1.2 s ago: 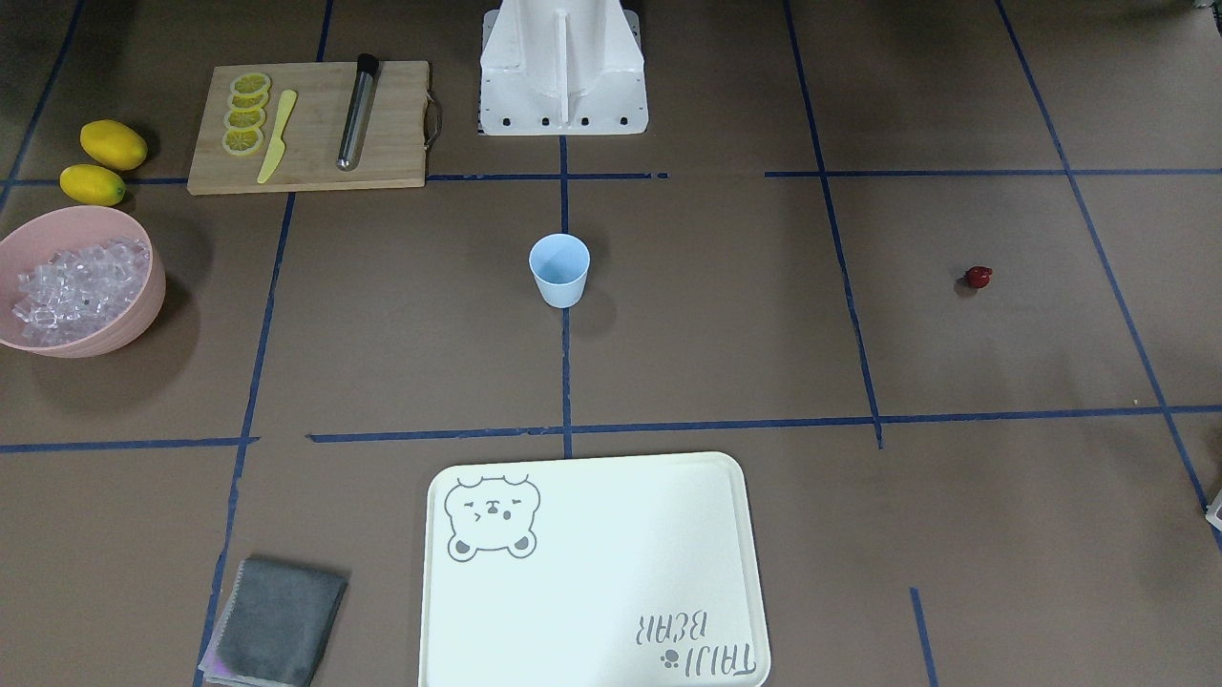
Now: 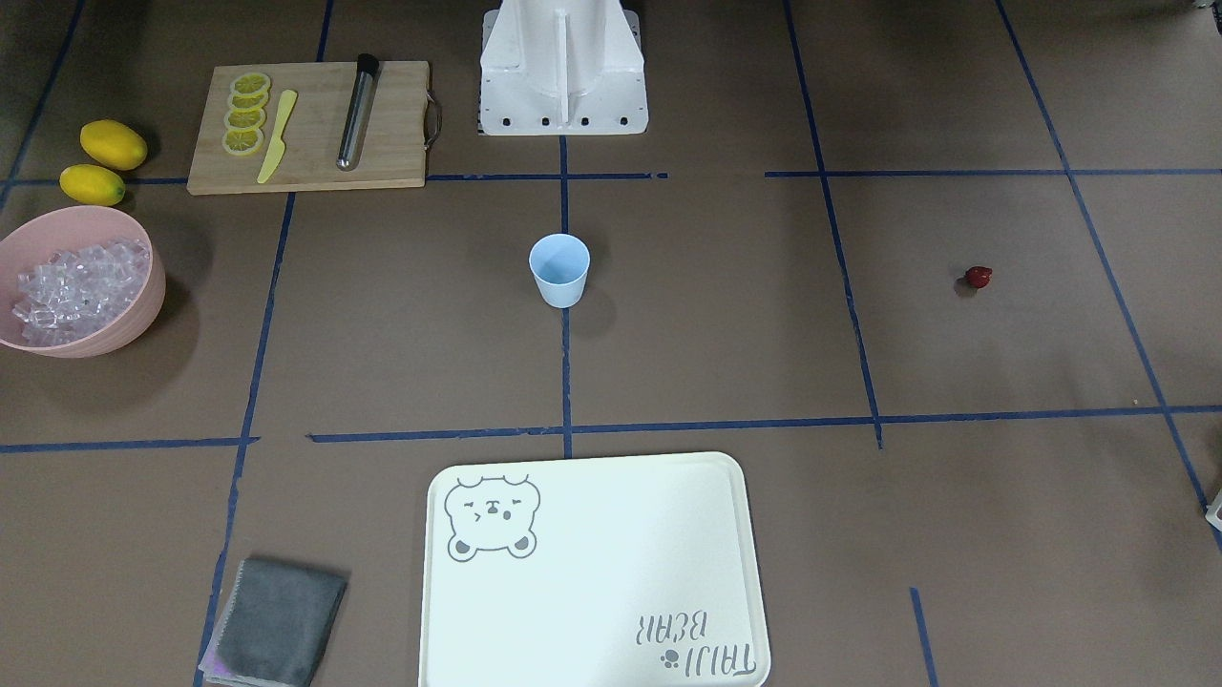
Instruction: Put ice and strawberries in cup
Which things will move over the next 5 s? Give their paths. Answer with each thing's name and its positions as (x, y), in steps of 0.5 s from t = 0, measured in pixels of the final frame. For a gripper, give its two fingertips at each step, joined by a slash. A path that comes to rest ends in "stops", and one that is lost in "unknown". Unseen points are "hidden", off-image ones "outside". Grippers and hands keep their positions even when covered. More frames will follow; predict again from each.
clear ice cube: (48, 277) (48, 277) (48, 277) (48, 277) (48, 277) (48, 277) (48, 277) (48, 277) (127, 263) (225, 247) (323, 231)
robot's right gripper: outside outside outside (52, 252)/outside (68, 259)/outside (82, 259)/(17, 278) (77, 266)/(31, 278) (59, 270)/(41, 275) (29, 256)/(9, 261) (117, 239)/(97, 244) (359, 220)/(340, 224)

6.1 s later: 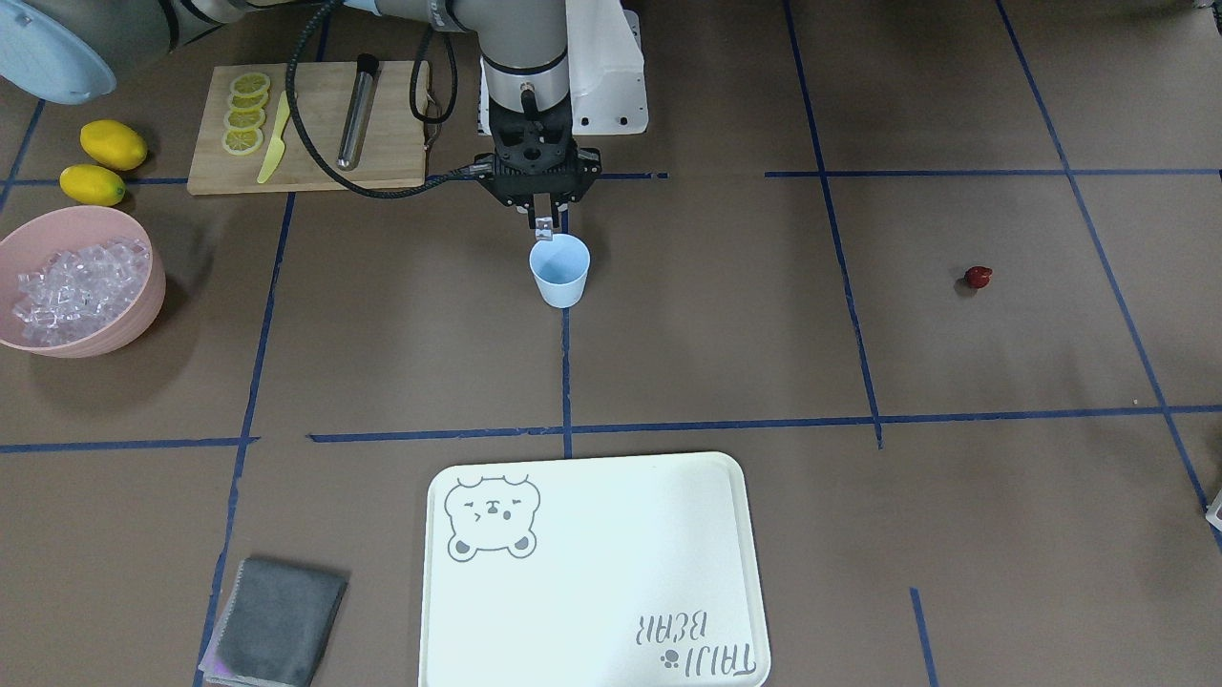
robot's right gripper: (563, 232)/(546, 233) (566, 249)/(550, 251) (584, 242)/(532, 247) (573, 242)/(501, 250) (442, 264)/(364, 282) (224, 267)/(138, 298) (30, 241)/outside outside (45, 256)/outside (89, 279)/(10, 300) (109, 289)/(36, 308)

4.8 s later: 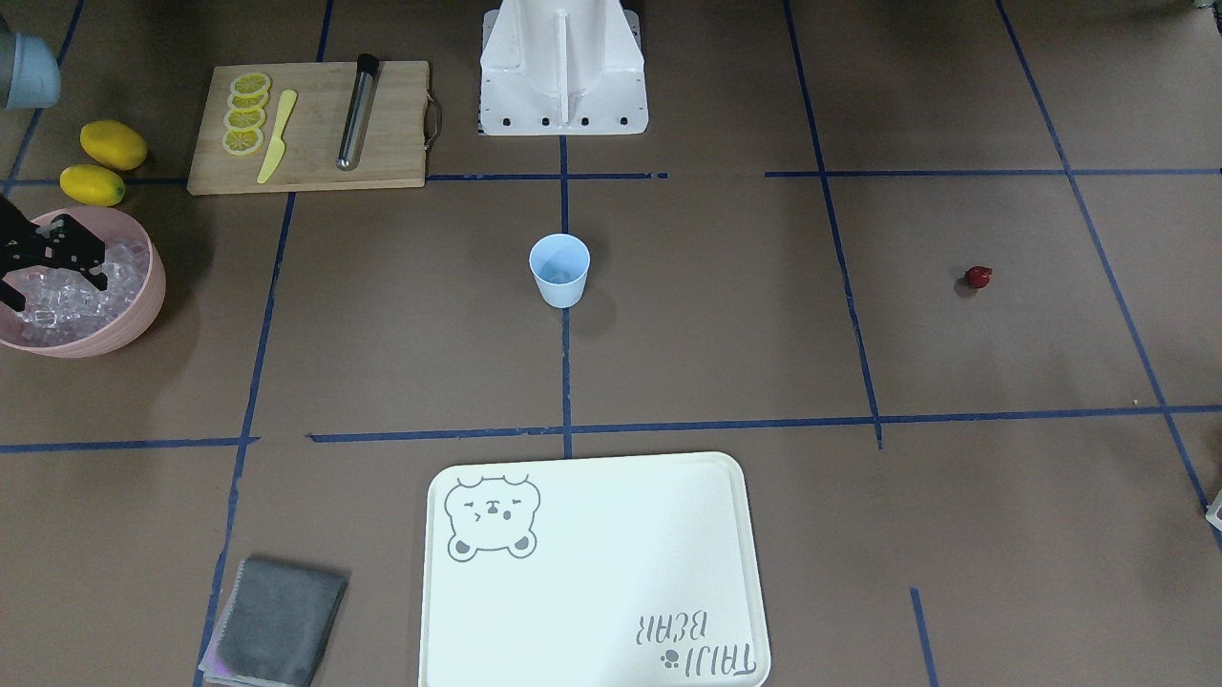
clear ice cube: (76, 300) (76, 300) (76, 300) (55, 275) (140, 256) (278, 243) (400, 235) (455, 249) (510, 263) (557, 275) (557, 275)
robot's right gripper: (106, 288)/(31, 308) (111, 290)/(44, 308) (94, 300)/(75, 305) (84, 280)/(65, 286) (79, 252)/(58, 258) (216, 256)/(195, 262) (436, 230)/(417, 234) (560, 226)/(542, 229) (572, 239)/(555, 241) (578, 240)/(538, 244) (586, 238)/(516, 245)

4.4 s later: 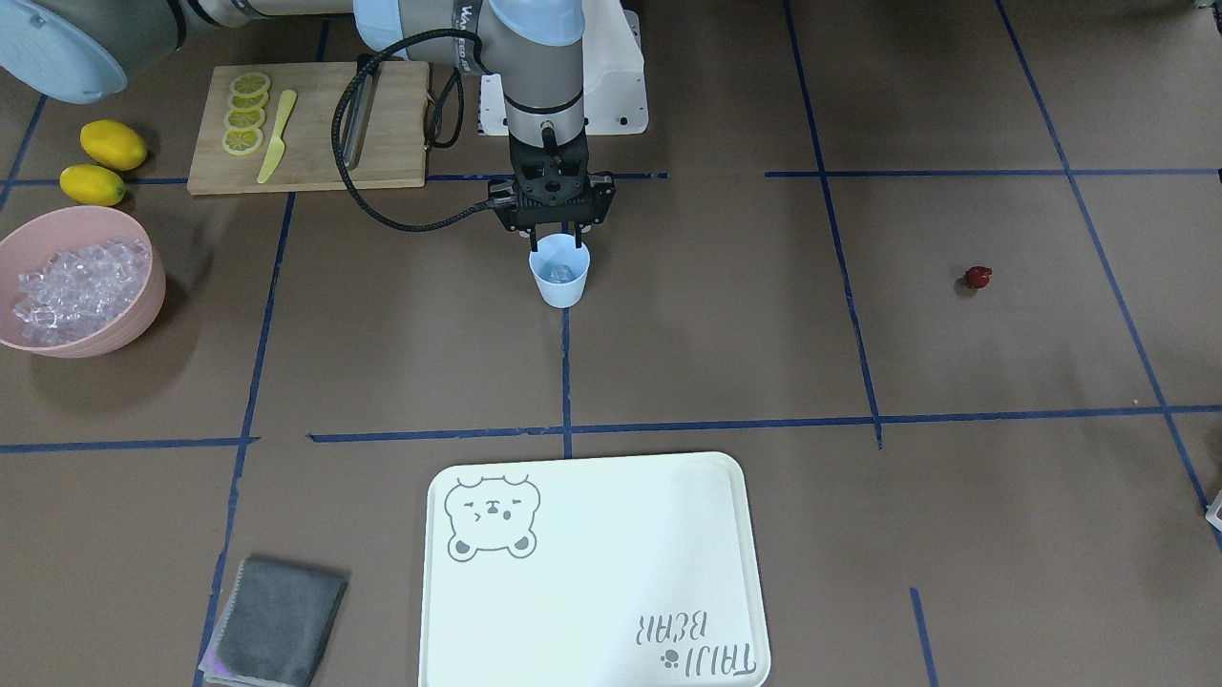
robot's right gripper: (576, 241)/(540, 244) (589, 236)/(519, 243) (501, 246)/(427, 259) (321, 249)/(241, 269) (151, 236)/(71, 260) (96, 220)/(16, 242) (91, 241)/(13, 262) (118, 251)/(48, 269) (138, 263)/(77, 280) stops

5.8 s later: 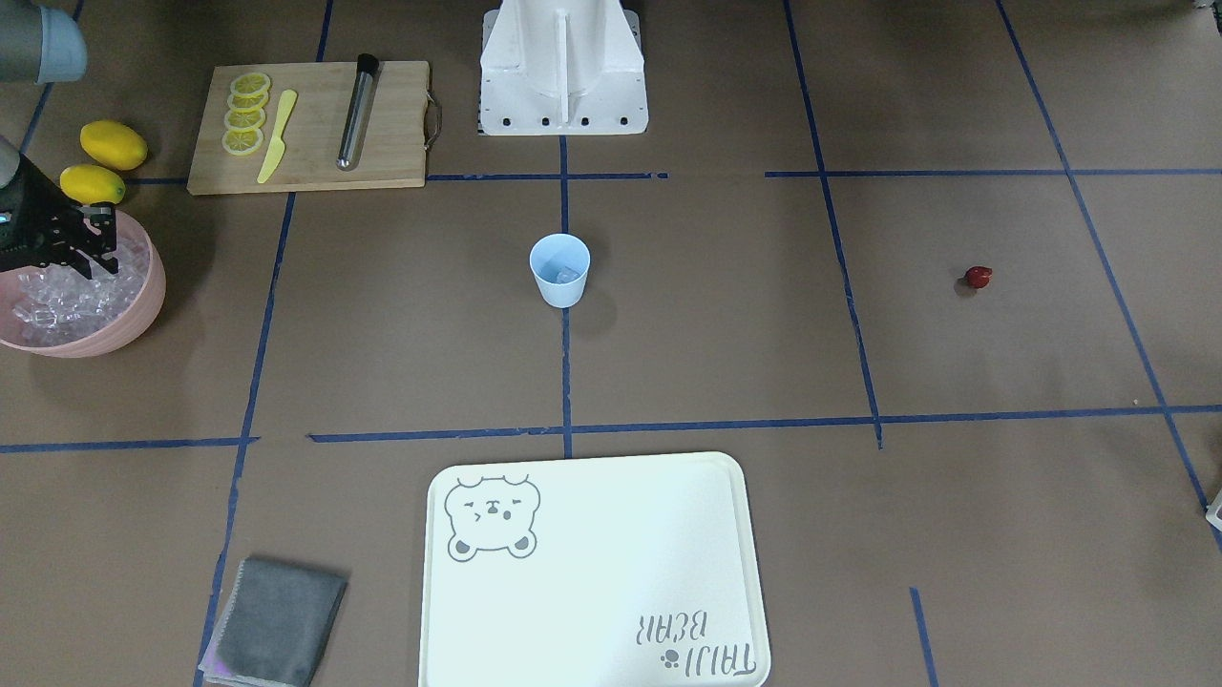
clear ice cube: (101, 271) (112, 250) (123, 228) (167, 213) (317, 217) (468, 221) (550, 232) (555, 250) (560, 268) stops
robot's left gripper: outside/(1220, 176) outside/(1220, 176) outside/(1220, 176) outside/(1220, 176) outside/(1220, 175) outside/(1220, 175) outside/(1220, 175) outside/(1220, 175) outside/(1220, 176) outside/(1215, 186) outside
robot's right gripper: (118, 270)/(99, 275) (96, 261)/(77, 266) (82, 220)/(59, 224) (184, 208)/(163, 213) (404, 195)/(384, 198) (531, 204)/(512, 205) (569, 242)/(552, 243) (570, 249)/(545, 250) (591, 237)/(524, 241) (528, 275)/(450, 286) (322, 293)/(235, 318)

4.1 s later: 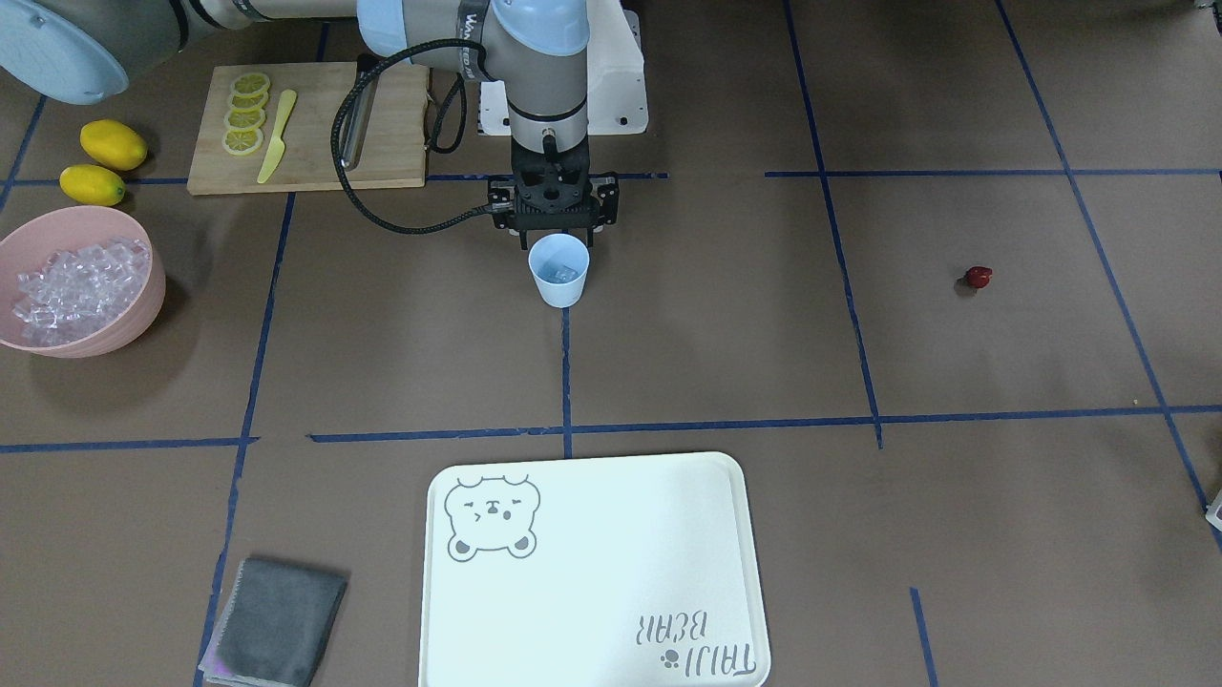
robot's left gripper: outside/(1218, 178) outside/(1217, 191) outside outside outside/(1183, 223) outside/(1161, 227) (1201, 247)/(1123, 234) (1118, 257)/(1048, 251) (1050, 270)/(987, 266) (1018, 273)/(959, 267) (1002, 276)/(952, 270)
robot's right gripper: (587, 242)/(514, 247) (479, 289)/(398, 303) (249, 287)/(160, 316) (4, 267)/outside outside outside outside stops

